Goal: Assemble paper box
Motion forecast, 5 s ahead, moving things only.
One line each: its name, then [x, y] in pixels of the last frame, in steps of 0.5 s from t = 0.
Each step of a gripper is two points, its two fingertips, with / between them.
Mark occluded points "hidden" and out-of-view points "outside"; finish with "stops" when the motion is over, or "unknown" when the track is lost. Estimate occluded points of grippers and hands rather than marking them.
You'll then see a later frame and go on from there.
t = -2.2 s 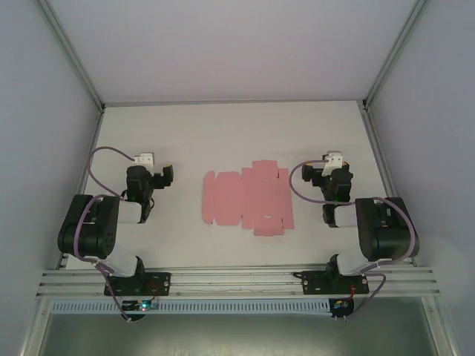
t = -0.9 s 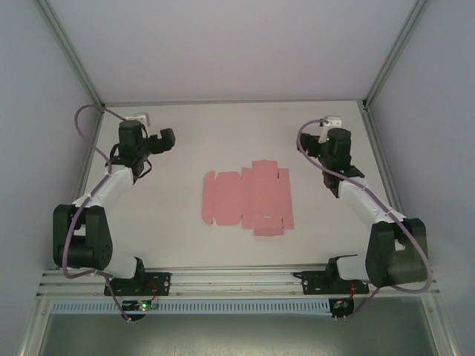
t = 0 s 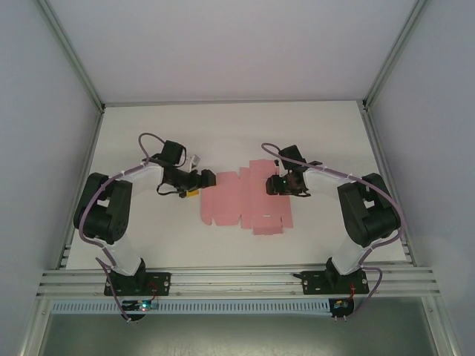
pink paper box blank: [248, 198] [248, 195] [246, 181] [245, 168] [252, 171] [248, 165] [237, 151] [239, 179] [244, 195] [243, 199] [243, 199]
robot's left gripper: [201, 190]/[217, 184] [210, 189]/[220, 184] [216, 173]/[217, 173] [216, 172]/[217, 173] [208, 184]/[208, 185] [201, 178]/[201, 179] [171, 166]/[194, 174] [137, 171]/[166, 168] [152, 162]/[181, 160] [201, 153]/[219, 160] [220, 162]/[224, 165]
robot's right gripper: [269, 189]/[281, 189] [267, 187]/[279, 187] [275, 177]/[293, 177] [286, 175]/[304, 170] [283, 181]/[294, 164] [286, 180]/[287, 179] [272, 170]/[272, 170] [269, 178]/[269, 177] [262, 179]/[262, 179] [258, 168]/[258, 168] [257, 171]/[257, 171]

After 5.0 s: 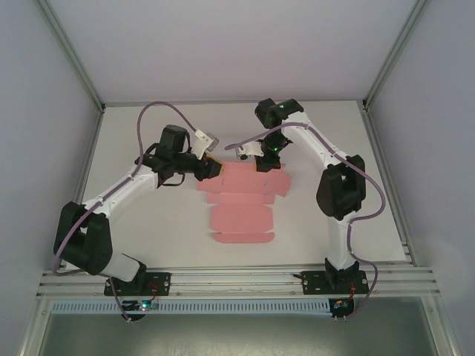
pink paper box blank: [243, 199] [240, 198] [237, 194] [233, 183] [231, 173] [233, 171] [233, 170] [226, 169] [226, 176] [229, 176] [230, 175]
robot's left gripper: [220, 162]/[224, 166] [221, 161]/[221, 162] [218, 158]/[218, 158] [221, 148]/[222, 148] [214, 152]/[232, 155] [163, 159]/[188, 152] [189, 161]/[209, 156] [199, 157]/[212, 157] [205, 154]/[212, 155] [204, 162]/[210, 163] [206, 159]/[210, 160]
robot's right gripper: [257, 171]/[257, 171] [258, 173]/[257, 168] [261, 168]/[261, 168] [254, 167]/[254, 167] [258, 156]/[258, 156] [262, 151]/[262, 151] [259, 153]/[259, 153] [259, 157]/[259, 157] stops

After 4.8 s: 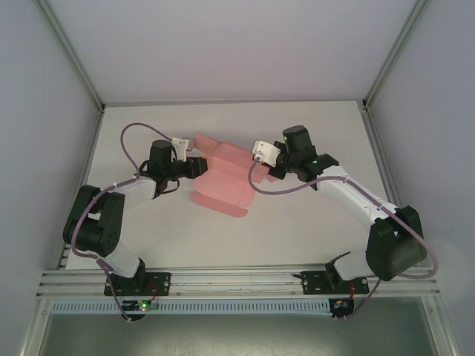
pink paper box blank: [228, 175] [233, 175] [235, 175] [234, 178] [233, 182] [235, 186] [237, 189] [238, 191] stops
robot's left gripper: [205, 161]/[210, 161] [215, 161]/[215, 162] [218, 167]/[219, 167] [215, 167]/[222, 170] [155, 156]/[182, 152] [152, 165]/[175, 155] [181, 149]/[196, 144] [199, 165]/[207, 164] [208, 168]/[215, 169] [218, 174]/[223, 176] [219, 177]/[225, 180]
robot's right gripper: [262, 158]/[262, 158] [263, 159]/[263, 159] [266, 156]/[266, 156] [264, 158]/[264, 158] [258, 161]/[258, 161] [260, 164]/[260, 164] [260, 165]/[260, 164] [260, 164]/[260, 164] [262, 166]/[262, 166] [260, 169]/[260, 169] [260, 177]/[260, 177]

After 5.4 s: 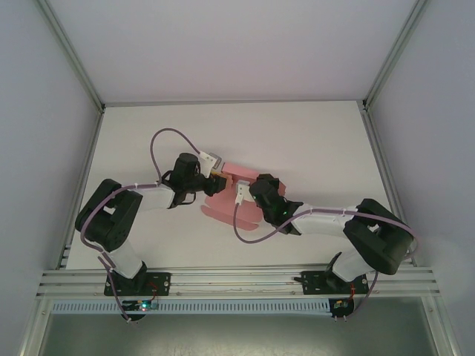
pink paper box blank: [240, 195] [239, 192] [238, 188] [237, 185] [235, 186] [230, 188] [229, 188] [228, 187] [224, 190] [224, 181] [222, 185]
robot's left gripper: [223, 175]/[229, 179] [225, 171]/[233, 175] [225, 169]/[232, 174] [228, 166]/[231, 168] [224, 168]/[229, 171] [210, 169]/[220, 174] [214, 163]/[222, 168] [217, 159]/[224, 164] [208, 172]/[216, 177] [190, 170]/[204, 174] [194, 159]/[209, 165]
robot's right gripper: [261, 177]/[261, 177] [262, 174]/[262, 174] [260, 173]/[260, 173] [261, 172]/[261, 172] [258, 173]/[258, 173] [251, 175]/[251, 175] [251, 170]/[251, 170] [250, 169]/[250, 169] [245, 180]/[245, 180] [248, 190]/[248, 190] [249, 175]/[249, 175]

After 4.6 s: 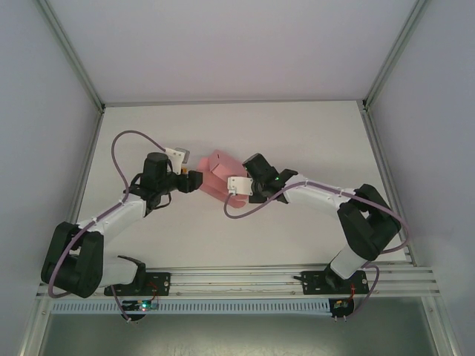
pink paper box blank: [224, 178] [222, 187] [227, 187] [228, 187] [229, 187] [231, 188] [232, 189] [233, 190] [234, 191] [233, 194] [231, 198]
robot's left gripper: [188, 169]/[203, 173] [197, 160]/[211, 166] [210, 166]/[218, 171] [208, 167]/[216, 171] [211, 166]/[219, 170] [216, 166]/[222, 170] [221, 162]/[227, 166] [225, 160]/[226, 160] [217, 167]/[218, 168] [217, 170]/[218, 170] [216, 175]/[217, 175]
robot's right gripper: [248, 187]/[248, 187] [250, 173]/[250, 173] [251, 171]/[251, 171] [252, 169]/[252, 169] [254, 170]/[254, 170] [255, 170]/[255, 170] [255, 169]/[255, 169] [255, 171]/[255, 171] [251, 175]/[251, 175] [252, 178]/[252, 174] [258, 177]/[267, 151]

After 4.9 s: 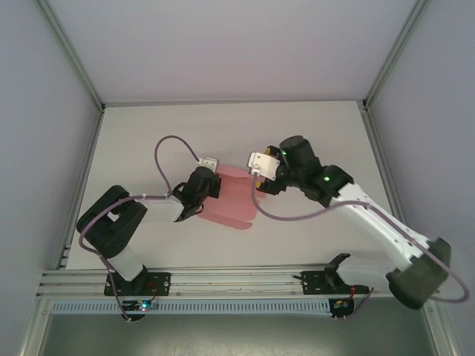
pink paper box blank: [232, 197] [231, 202] [230, 208] [234, 199] [229, 201] [223, 207] [222, 201] [222, 194] [219, 175] [220, 170] [221, 170]
robot's left gripper: [216, 174]/[217, 174] [218, 179]/[219, 180] [222, 176]/[223, 176] [224, 164]/[224, 165] [210, 175]/[211, 175] [210, 177]/[210, 177] [210, 177]/[211, 177] [204, 170]/[205, 170] [189, 160]/[190, 160] stops
robot's right gripper: [257, 179]/[264, 156] [248, 175]/[259, 152] [238, 178]/[249, 159] [240, 167]/[253, 150] [267, 158]/[286, 135] [249, 198]/[253, 170] [234, 186]/[240, 160] [250, 177]/[264, 150] [257, 181]/[281, 162] [245, 156]/[272, 142] [250, 148]/[279, 136]

